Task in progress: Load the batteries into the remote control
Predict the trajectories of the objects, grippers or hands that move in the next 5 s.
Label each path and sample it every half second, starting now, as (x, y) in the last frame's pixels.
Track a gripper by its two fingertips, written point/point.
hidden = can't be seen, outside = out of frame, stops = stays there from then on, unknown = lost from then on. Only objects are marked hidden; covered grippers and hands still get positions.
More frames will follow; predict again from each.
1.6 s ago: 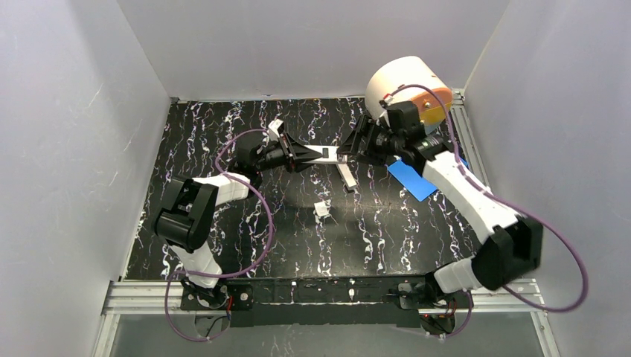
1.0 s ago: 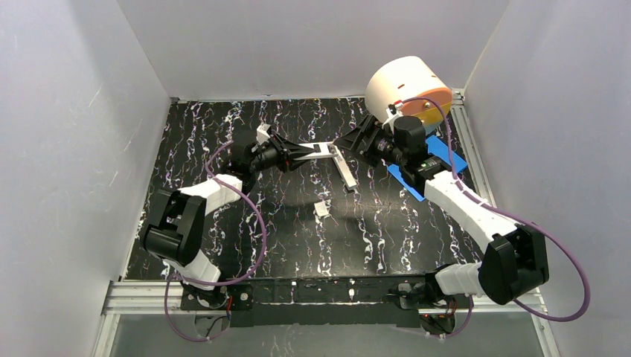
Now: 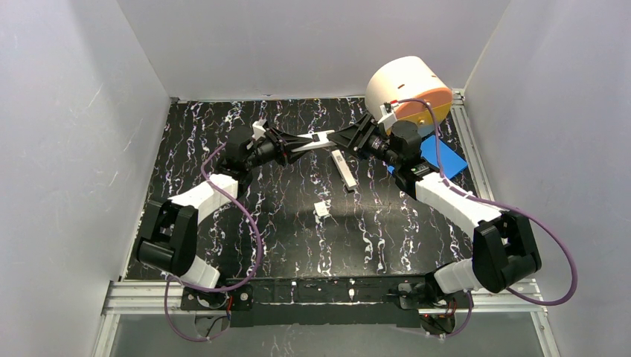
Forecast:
white remote control with red face: (314, 141) (314, 140) (314, 138) (313, 137) (313, 136) (314, 135) (319, 133) (320, 135) (312, 152) (291, 191) (283, 207)
robot's left gripper: (313, 144)/(313, 141) (313, 142)/(312, 139) (313, 141)/(312, 138) (313, 139)/(312, 136) (313, 140)/(312, 137) (313, 138)/(313, 135) (315, 138)/(315, 136) (317, 140)/(317, 138) (316, 142)/(316, 141) (290, 185)/(292, 184) (281, 212)/(282, 210)
robot's right gripper: (329, 134)/(336, 142) (329, 133)/(336, 142) (329, 129)/(336, 140) (331, 126)/(335, 137) (331, 127)/(332, 133) (329, 125)/(332, 135) (345, 118)/(347, 130) (340, 133)/(343, 138) (342, 128)/(348, 139) (343, 161)/(358, 166) (312, 199)/(323, 195)

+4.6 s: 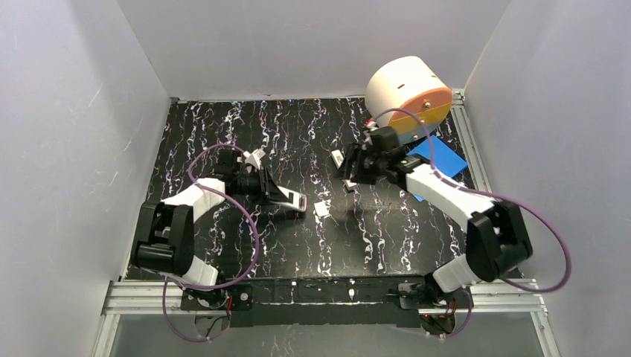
white remote control with red face: (287, 199) (282, 208) (280, 208) (281, 203) (284, 192) (291, 154) (293, 139) stops
small white battery cover: (321, 209) (321, 209) (321, 209) (323, 195) (324, 172) (311, 140) (308, 128) stops
robot's left gripper: (286, 201)/(288, 200) (279, 212)/(281, 211) (278, 212)/(279, 210) (278, 212)/(279, 210) (283, 194)/(284, 193) (288, 156)/(288, 154) (289, 141)/(289, 139) stops
robot's right gripper: (334, 175)/(350, 179) (312, 209)/(324, 204) (313, 209)/(319, 206) (318, 209)/(318, 209) (321, 166)/(321, 166) (306, 139)/(306, 139) (309, 123)/(309, 123) (308, 125)/(308, 125) (308, 127)/(308, 127) (308, 125)/(308, 125) (312, 129)/(312, 129)

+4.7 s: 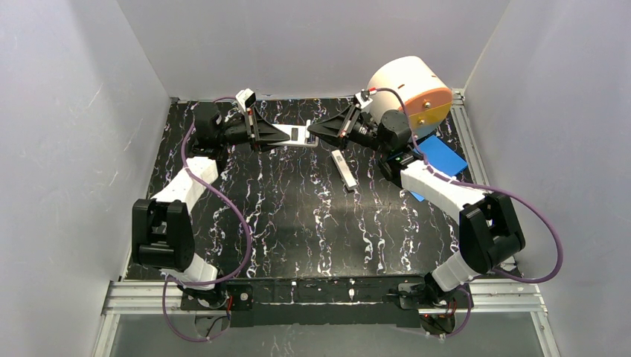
white remote control with red face: (295, 135) (296, 135) (297, 134) (297, 134) (297, 135) (298, 135) (300, 134) (303, 133) (306, 132) stops
small white battery cover: (309, 128) (311, 130) (313, 132) (313, 133) (313, 134) (314, 135) (315, 134) (319, 132) (323, 131) stops
robot's left gripper: (291, 140)/(291, 138) (291, 139)/(291, 137) (291, 139)/(291, 137) (291, 139)/(291, 137) (292, 139)/(291, 138) (292, 140)/(292, 138) (293, 138)/(293, 136) (300, 136)/(300, 134) stops
robot's right gripper: (309, 127)/(309, 127) (315, 129)/(315, 129) (320, 129)/(320, 133) (318, 131)/(320, 137) (318, 130)/(320, 139) (313, 129)/(316, 137) (316, 131)/(318, 135) (318, 129)/(322, 133) (323, 128)/(327, 132) (325, 128)/(328, 133) (321, 132)/(324, 139)

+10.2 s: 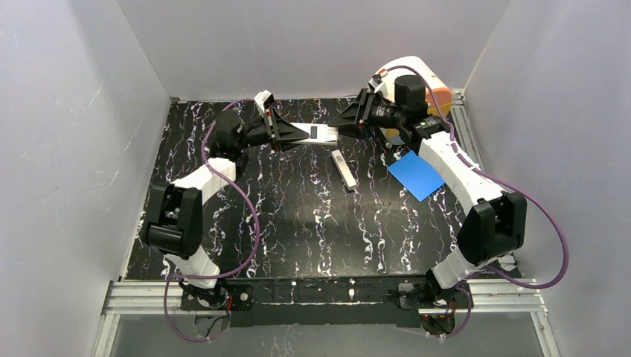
white remote control with red face: (314, 134) (314, 133) (314, 131) (314, 130) (313, 126) (313, 123) (313, 121) (317, 122) (322, 124) (316, 120) (315, 121)
small white battery cover: (330, 133) (330, 132) (329, 130) (329, 129) (329, 126) (330, 121) (330, 117) (333, 118) (338, 122) (333, 118) (331, 120)
robot's right gripper: (329, 122)/(333, 129) (334, 119)/(338, 126) (335, 119)/(343, 132) (332, 123)/(336, 132) (332, 122)/(333, 126) (331, 119)/(332, 122) (329, 116)/(331, 118) (328, 112)/(330, 115) (329, 119)/(331, 128) (341, 113)/(339, 123) (329, 121)/(329, 124)

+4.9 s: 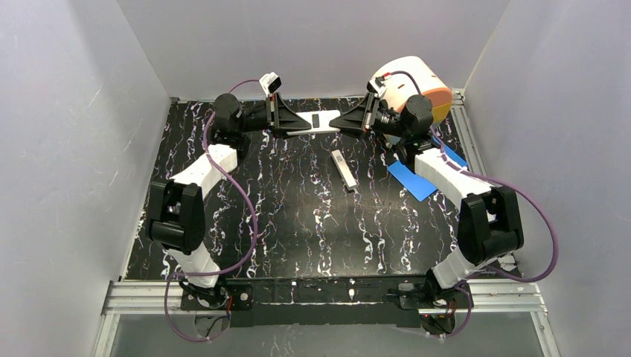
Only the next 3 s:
white remote control with red face: (315, 121) (311, 121) (319, 126) (316, 157) (312, 186) (312, 193) (312, 193)
robot's left gripper: (313, 129)/(313, 127) (309, 129)/(308, 125) (276, 140)/(280, 123) (227, 161)/(244, 142) (220, 166)/(239, 146) (223, 165)/(242, 146) (224, 159)/(244, 140)
robot's right gripper: (330, 121)/(330, 124) (325, 121)/(325, 123) (335, 122)/(338, 122) (306, 171)/(310, 167) (316, 193)/(317, 188) (307, 212)/(311, 198) (302, 210)/(321, 188)

